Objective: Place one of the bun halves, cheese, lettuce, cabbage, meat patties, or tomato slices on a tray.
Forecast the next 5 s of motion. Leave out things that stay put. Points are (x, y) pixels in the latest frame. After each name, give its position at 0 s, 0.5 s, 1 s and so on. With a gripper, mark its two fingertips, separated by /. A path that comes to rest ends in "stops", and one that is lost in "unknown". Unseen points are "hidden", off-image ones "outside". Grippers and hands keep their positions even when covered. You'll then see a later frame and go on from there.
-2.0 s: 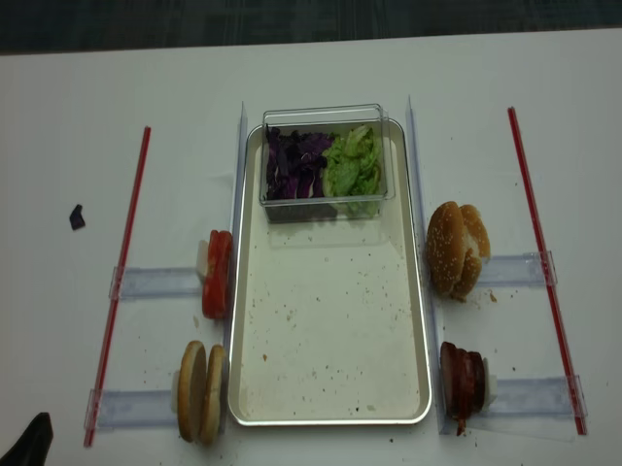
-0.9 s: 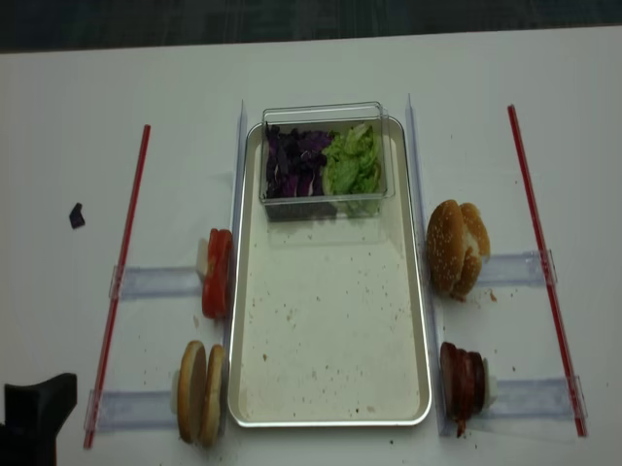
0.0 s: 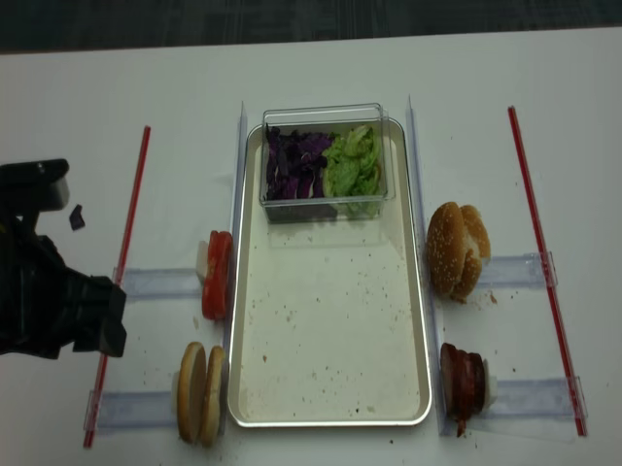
black robot gripper: (105, 352)/(121, 355) (107, 351)/(124, 354) (127, 361)/(144, 365) (173, 402)/(190, 405) (205, 446)/(225, 447) (213, 447)/(235, 447) (217, 428)/(239, 430) (216, 402)/(238, 404) (212, 405)/(238, 406) (204, 402)/(226, 402) (201, 398)/(216, 398)

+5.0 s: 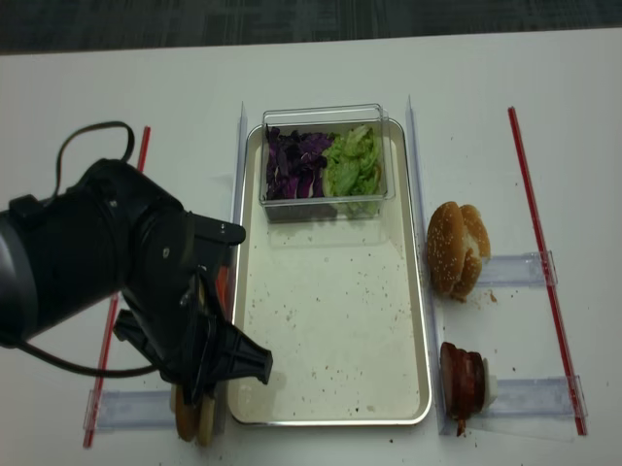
plain bun half: (208, 397) (207, 398) (206, 397) (222, 348) (252, 327) (292, 328) (322, 316) (327, 302) (323, 310) (325, 319) (325, 321)
black robot gripper: (201, 398)/(215, 398) (201, 398)/(214, 398) (200, 396)/(213, 396) (215, 345)/(228, 347) (243, 323)/(254, 324) (280, 324)/(290, 323) (307, 310)/(315, 307) (311, 295)/(318, 292) (305, 302)/(312, 299) (304, 310)/(312, 307) (301, 311)/(310, 309)

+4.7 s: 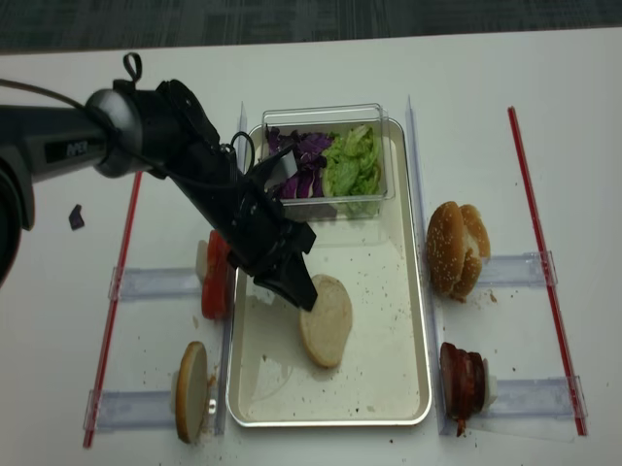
plain bun half: (326, 320) (324, 321) (320, 307) (317, 305) (316, 309) (316, 309) (316, 305) (318, 300) (321, 304) (322, 312) (322, 317)
black robot gripper: (304, 311)/(312, 308) (298, 311)/(308, 309) (289, 293)/(305, 296) (277, 285)/(301, 294) (268, 285)/(300, 298) (266, 284)/(300, 298) (267, 282)/(302, 293) (269, 278)/(306, 289) (269, 279)/(305, 293) (264, 277)/(306, 294) (266, 249)/(313, 269)

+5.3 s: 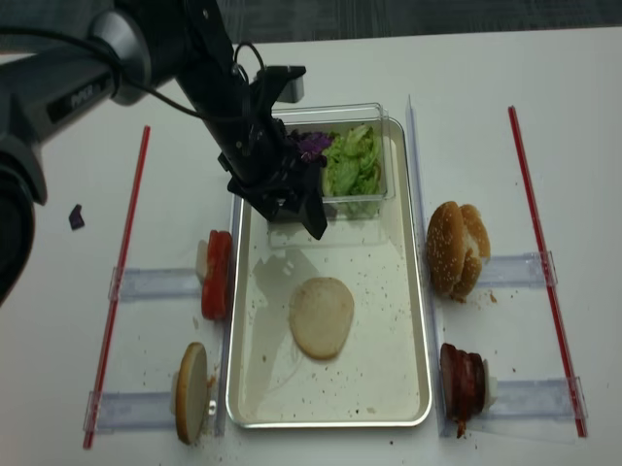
black robot gripper: (271, 219)/(319, 239) (237, 175)/(291, 200) (181, 149)/(241, 178) (124, 140)/(187, 155) (100, 140)/(162, 148) (98, 144)/(148, 152) (88, 155)/(119, 163) (68, 252)/(93, 252) (58, 344)/(72, 342) (66, 389)/(76, 389) (77, 421)/(84, 422)

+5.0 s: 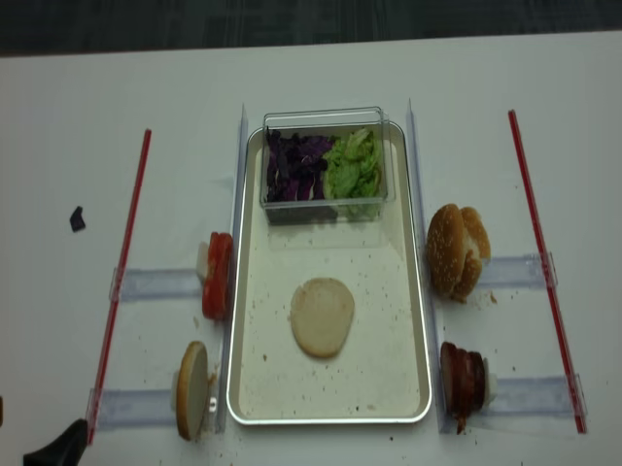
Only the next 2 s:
black robot gripper: (79, 421)/(86, 422) (60, 419)/(66, 420) (48, 417)/(53, 417) stops

